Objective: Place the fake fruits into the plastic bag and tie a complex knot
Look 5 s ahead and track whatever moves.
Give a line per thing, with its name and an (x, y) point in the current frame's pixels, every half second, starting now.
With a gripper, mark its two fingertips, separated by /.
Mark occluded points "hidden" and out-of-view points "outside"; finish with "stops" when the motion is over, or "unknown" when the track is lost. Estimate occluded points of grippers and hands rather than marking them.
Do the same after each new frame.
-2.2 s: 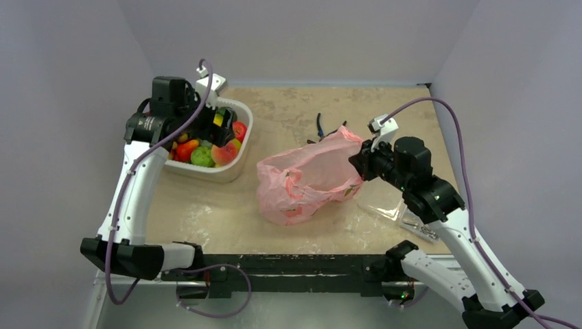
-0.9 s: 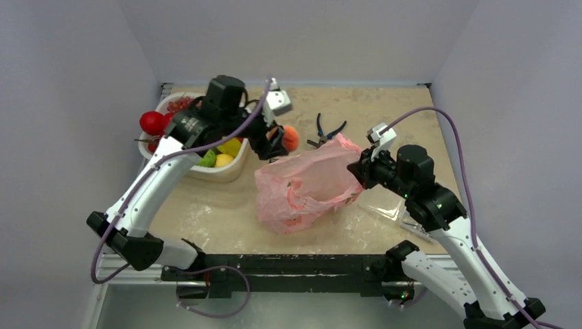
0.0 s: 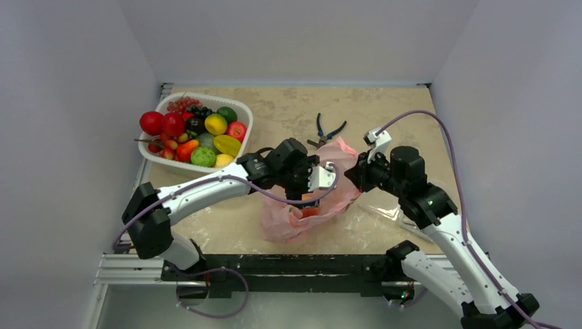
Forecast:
yellow-green fake citrus: (216, 124) hidden (216, 124) (216, 124) (249, 111) (311, 194) (317, 194) stops
red fake apple: (173, 125) (173, 125) hidden hidden hidden (173, 125) hidden hidden (173, 125) (175, 123) (204, 118)
robot's left gripper: (310, 179)/(310, 207) (263, 113)/(280, 139) (206, 109)/(227, 125) (212, 118)/(229, 132) (243, 103)/(255, 117) (314, 187)/(316, 204) (314, 154)/(320, 183) (197, 102)/(222, 118) (160, 115)/(187, 122) (167, 123)/(188, 126) (200, 104)/(216, 114)

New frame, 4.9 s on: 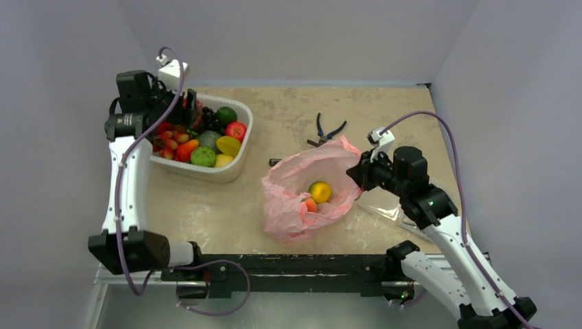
pink plastic bag: (309, 190) (310, 191) (310, 192) (311, 194) (311, 195) (312, 193) (306, 202) (300, 211) stops
orange-pink fake peach: (308, 206) (309, 208) (311, 210) (312, 213) (313, 215) (314, 217) (304, 225) (295, 233) (293, 235) (294, 235) hidden
yellow-green fake citrus: (320, 192) (318, 192) (317, 193) (317, 194) (311, 195) (310, 195) (305, 201) (300, 208) (301, 210) stops
red fake apple: (192, 111) (280, 166) (326, 196) (330, 203) (330, 205) (328, 205) hidden hidden hidden hidden hidden
robot's left gripper: (183, 107)/(200, 113) (310, 170)/(313, 188) (320, 173)/(324, 199) (319, 131)/(319, 163) (347, 139)/(343, 161) (334, 135)/(334, 135) (339, 146)/(339, 146) (321, 122)/(319, 143) (278, 191)/(278, 212) (296, 207)/(291, 220) (303, 214)/(297, 228)
robot's right gripper: (348, 171)/(348, 171) (346, 172)/(346, 172) (346, 172)/(346, 172) (347, 172)/(347, 172) (345, 173)/(345, 173) (338, 179)/(357, 161) (325, 177)/(337, 150) (323, 171)/(323, 171) (328, 174)/(328, 174) stops

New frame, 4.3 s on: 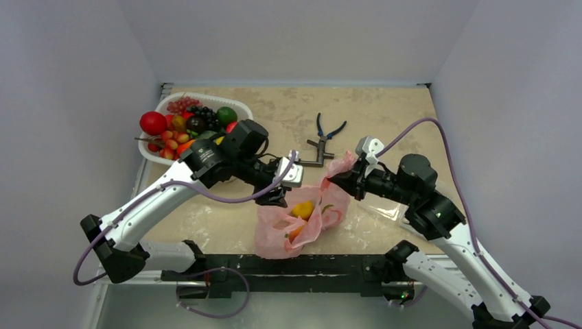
pink plastic bag: (299, 214) (300, 212) (301, 211) (302, 201) (302, 200) (301, 200) (299, 198) (299, 197) (301, 195) (306, 211) (306, 205)
yellow-green fake citrus: (303, 211) (304, 210) (306, 209) (306, 205) hidden hidden hidden (305, 198) hidden (304, 201) (305, 196)
robot's left gripper: (290, 192)/(288, 206) (303, 214)/(294, 232) (299, 192)/(299, 192) (284, 160)/(284, 160) (254, 152)/(254, 152) (234, 153)/(249, 185) (261, 143)/(271, 168) (286, 140)/(287, 144) (262, 170)/(262, 170) (252, 215)/(252, 215) (259, 177)/(259, 177)
robot's right gripper: (328, 176)/(328, 176) (327, 177)/(327, 177) (332, 177)/(332, 177) (334, 176)/(334, 176) (339, 180)/(339, 180) (335, 177)/(335, 177) (331, 178)/(331, 178) (331, 175)/(331, 175) (335, 169)/(335, 169) (332, 190)/(332, 190) (328, 156)/(346, 133)

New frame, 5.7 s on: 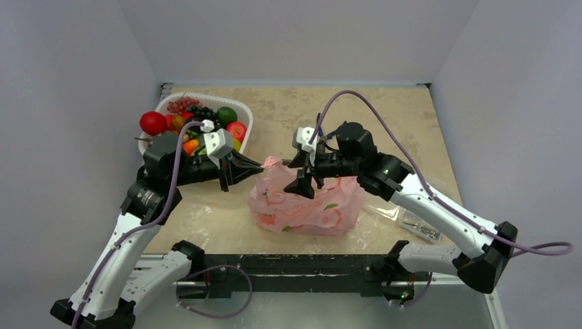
robot's left gripper: (263, 167)/(263, 167) (275, 168)/(275, 168) (259, 148)/(266, 184) (277, 151)/(277, 174) (274, 166)/(274, 166) (274, 156)/(274, 156) (259, 152)/(263, 163) (261, 165)/(268, 191) (267, 183)/(267, 183) (264, 170)/(268, 191) (275, 171)/(275, 172)
robot's right gripper: (285, 188)/(289, 168) (275, 167)/(275, 167) (276, 167)/(276, 167) (275, 171)/(275, 171) (277, 187)/(280, 163) (264, 186)/(273, 159) (269, 192)/(269, 192) (266, 190)/(266, 190) (270, 200)/(274, 175) (276, 201)/(276, 201) (271, 213)/(275, 187)

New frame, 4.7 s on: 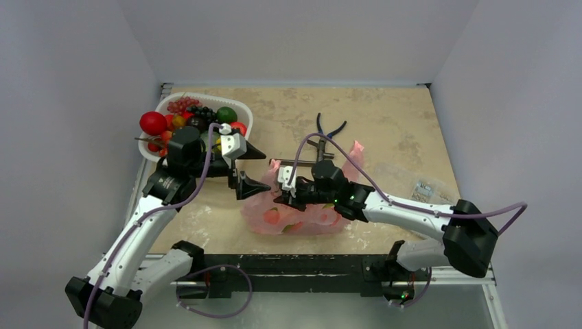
robot's left gripper: (266, 158)/(271, 186) (273, 175)/(273, 175) (272, 161)/(272, 161) (268, 166)/(268, 166) (265, 179)/(265, 179) (263, 178)/(264, 181) (259, 175)/(264, 187) (259, 175)/(264, 186) (253, 158)/(265, 184) (309, 160)/(319, 189) (330, 187)/(338, 211)
robot's right gripper: (274, 201)/(274, 201) (269, 204)/(278, 176) (245, 193)/(255, 182) (254, 195)/(254, 195) (257, 217)/(264, 196) (290, 179)/(305, 152) (326, 177)/(346, 158) (334, 166)/(351, 146) (328, 169)/(329, 167) (322, 178)/(322, 178) (320, 180)/(320, 180)

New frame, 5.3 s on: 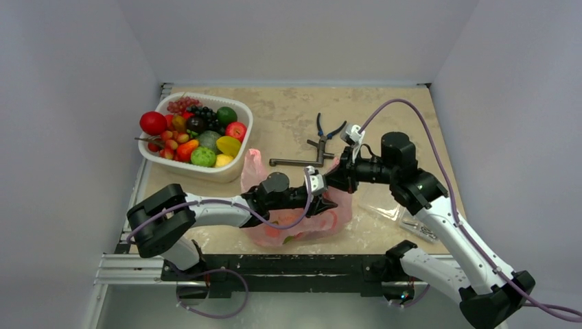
pink plastic bag: (296, 209) (292, 211) (289, 211) (289, 211) (288, 211) (288, 212) (287, 212) (287, 214) stops
robot's left gripper: (336, 201)/(337, 204) (327, 214)/(327, 214) (325, 214)/(325, 214) (320, 198)/(323, 224) (233, 155)/(254, 179) (237, 188)/(257, 201) (263, 184)/(264, 185) (274, 206)/(274, 206) (272, 208)/(272, 208) (280, 207)/(280, 207) (289, 209)/(289, 209)
robot's right gripper: (320, 180)/(320, 180) (317, 191)/(329, 171) (327, 207)/(334, 179) (325, 196)/(325, 196) (325, 197)/(325, 197) (325, 196)/(325, 196) (322, 193)/(322, 193) (305, 190)/(305, 189) (316, 206)/(324, 182) (307, 189)/(307, 189) (301, 189)/(302, 186)

